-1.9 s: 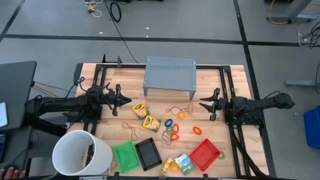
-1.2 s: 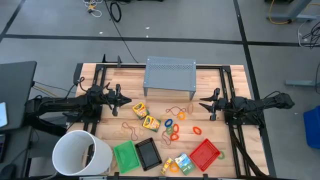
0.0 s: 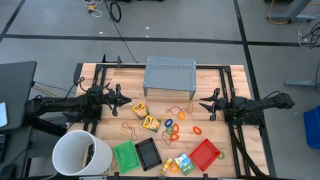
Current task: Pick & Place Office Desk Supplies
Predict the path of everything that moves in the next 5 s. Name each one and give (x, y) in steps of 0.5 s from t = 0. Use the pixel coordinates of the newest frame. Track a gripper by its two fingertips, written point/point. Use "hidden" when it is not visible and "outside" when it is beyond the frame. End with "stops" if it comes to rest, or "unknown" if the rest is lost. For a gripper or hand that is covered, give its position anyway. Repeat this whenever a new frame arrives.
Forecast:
robot's right gripper: (199, 103)/(200, 99) (199, 103)/(200, 99) (199, 104)/(200, 100) (201, 99)/(202, 95) (199, 101)/(200, 97) (197, 106)/(198, 100) (200, 113)/(202, 106) (204, 130)/(206, 123) (197, 132)/(199, 126) (196, 132)/(198, 126) (196, 129)/(196, 129)

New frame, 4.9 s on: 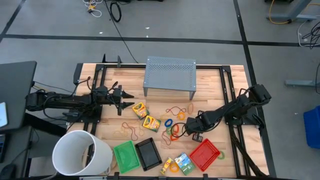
red plastic basket: (205, 154) (205, 154) (205, 154) (205, 154) (205, 154) (205, 154) (204, 154) (202, 153) (201, 151) (201, 149) (201, 147)
robot's right gripper: (196, 129)/(197, 128) (193, 130)/(193, 130) (202, 144)/(202, 144) (207, 153)/(208, 152) (205, 153)/(207, 148) (213, 154)/(213, 154) (223, 163)/(223, 163) (216, 160)/(216, 160) (215, 153)/(215, 153) (219, 158)/(220, 156) (220, 157)/(223, 151)

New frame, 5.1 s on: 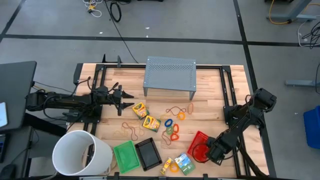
robot's right gripper: (221, 156)/(223, 151) (223, 156)/(224, 156) (223, 157)/(223, 157) (201, 143)/(201, 143) (197, 145)/(198, 141) (189, 143)/(191, 136) (181, 121)/(182, 114) (181, 122)/(181, 116) (181, 122)/(181, 116) (181, 122)/(181, 122) (184, 123)/(184, 123)

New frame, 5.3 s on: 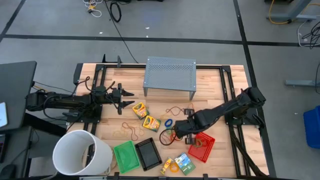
robot's right gripper: (185, 129)/(185, 129) (195, 147)/(195, 147) (200, 154)/(200, 154) (198, 155)/(200, 150) (183, 147)/(184, 141) (177, 140)/(176, 134) (178, 142)/(177, 137) (178, 140)/(178, 139) (177, 137)/(177, 137) (191, 141)/(191, 141) (199, 154)/(199, 153)

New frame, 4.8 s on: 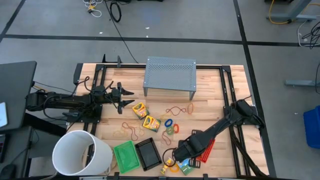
robot's right gripper: (197, 151)/(197, 151) (201, 156)/(201, 153) (201, 152)/(203, 144) (175, 137)/(175, 130) (172, 136)/(171, 130) (172, 135)/(171, 130) (171, 135)/(170, 134) (171, 136)/(171, 136) (189, 141)/(189, 141) (195, 152)/(195, 152) (196, 156)/(196, 156)

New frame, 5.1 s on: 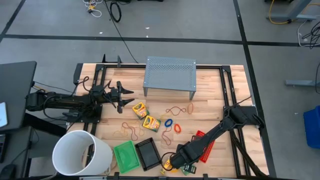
red-orange hair tie: (178, 129) (178, 129) (178, 129) hidden hidden hidden hidden hidden hidden hidden (197, 147)
robot's right gripper: (196, 156)/(196, 156) (199, 153)/(201, 148) (184, 143)/(185, 136) (177, 134)/(176, 128) (180, 135)/(179, 130) (180, 135)/(180, 134) (184, 137)/(184, 137) (199, 151)/(199, 151) (199, 154)/(201, 149) (189, 146)/(191, 140) (170, 130)/(170, 124)

